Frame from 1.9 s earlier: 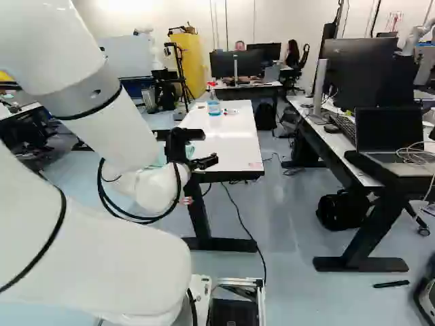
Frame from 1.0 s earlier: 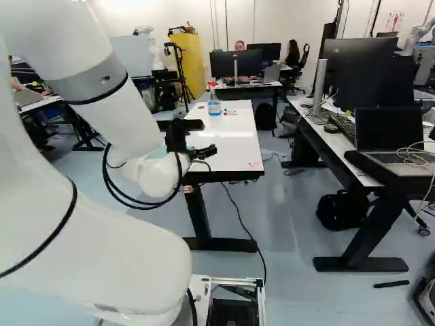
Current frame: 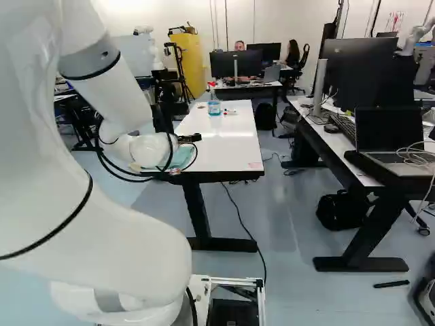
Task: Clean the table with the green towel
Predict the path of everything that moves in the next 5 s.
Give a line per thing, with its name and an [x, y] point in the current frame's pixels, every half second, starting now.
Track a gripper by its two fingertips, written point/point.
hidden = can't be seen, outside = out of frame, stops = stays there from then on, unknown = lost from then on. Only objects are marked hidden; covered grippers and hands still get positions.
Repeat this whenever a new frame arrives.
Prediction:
robot's right gripper: [170, 140]/[199, 138] [168, 144]/[195, 143] [165, 148]/[192, 147] [164, 147]/[190, 146] [158, 146]/[184, 144] [158, 147]/[184, 145] [160, 152]/[185, 151] [164, 153]/[182, 152] [173, 153]/[174, 153] [172, 150]/[173, 150] [171, 144]/[172, 144]

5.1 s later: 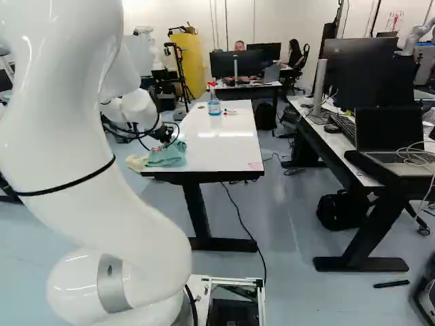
green towel: [169, 154] [171, 148] [173, 142] [173, 138] [173, 135] [173, 137] [173, 138] [173, 139] [173, 140] [176, 140] [180, 140]
robot's right gripper: [170, 143]/[171, 142] [172, 133]/[172, 133] [174, 129]/[175, 129] [174, 125]/[175, 125] [173, 122]/[173, 122] [174, 127]/[174, 127] [175, 132]/[176, 132] [175, 139]/[176, 139] [175, 140]/[176, 140] [181, 138]/[182, 138] [189, 136]/[190, 136]

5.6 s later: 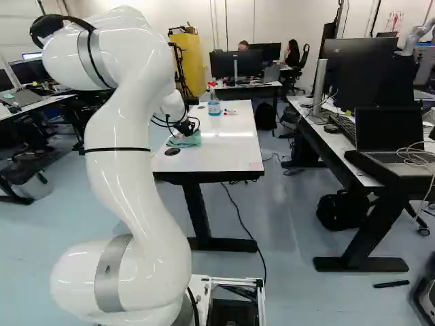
green towel: [185, 139] [180, 140] [176, 141] [176, 139] [178, 137] [184, 137] [186, 138] [182, 141] [176, 142] stops
robot's right gripper: [192, 139]/[192, 139] [185, 141]/[186, 141] [177, 141]/[178, 141] [177, 137]/[178, 137] [183, 134]/[184, 134] [191, 134]/[191, 134] [191, 137]/[192, 137] [186, 140]/[186, 140] [178, 141]/[178, 141] [177, 138]/[178, 138] [178, 135]/[179, 135]

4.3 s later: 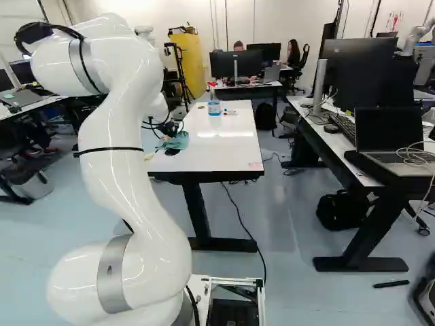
green towel: [173, 141] [175, 140] [174, 141] [171, 143] [168, 146] [164, 150] [164, 151] [171, 147] [177, 143] [185, 142] [194, 144]
robot's right gripper: [176, 139]/[177, 139] [179, 137]/[179, 137] [176, 134]/[177, 134] [172, 132]/[173, 132] [168, 133]/[169, 133] [164, 137]/[165, 137] [163, 140]/[164, 140] [167, 135]/[167, 135] [175, 128]/[176, 128] [184, 129]/[185, 129] [194, 131]/[194, 131]

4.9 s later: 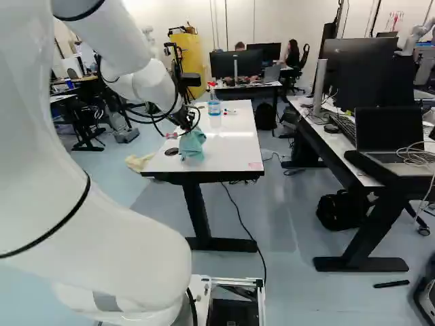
green towel: [192, 144] [201, 146] [210, 149] [221, 152] [233, 153] [245, 155] [251, 154] [251, 153] [250, 157] [249, 163] [249, 167]
robot's right gripper: [192, 130]/[193, 130] [201, 133]/[202, 133] [211, 135]/[212, 136] [223, 137]/[223, 137] [235, 138]/[235, 138] [247, 139]/[248, 139] [254, 138]/[255, 138] [254, 137]/[255, 137] [254, 142]/[255, 142] [253, 149]/[254, 150] [253, 157]/[254, 157]

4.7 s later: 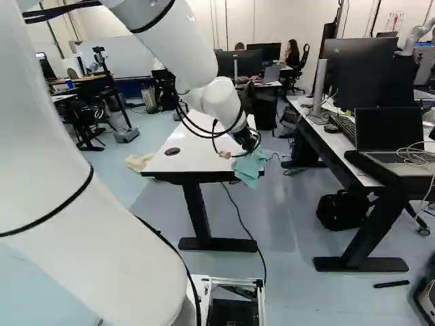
green towel: [249, 166] [249, 167] [249, 169] [249, 169] [252, 168] [257, 173] [250, 174] [243, 173] [241, 169] [243, 167] [246, 170]
robot's right gripper: [253, 152]/[254, 153] [253, 160]/[254, 160] [253, 163]/[253, 163] [253, 163]/[253, 163] [259, 162]/[260, 163] [265, 166]/[266, 166] [254, 168]/[255, 169] [244, 164]/[245, 164] [244, 158]/[245, 158] [254, 157]/[255, 158] [258, 162]/[259, 163]

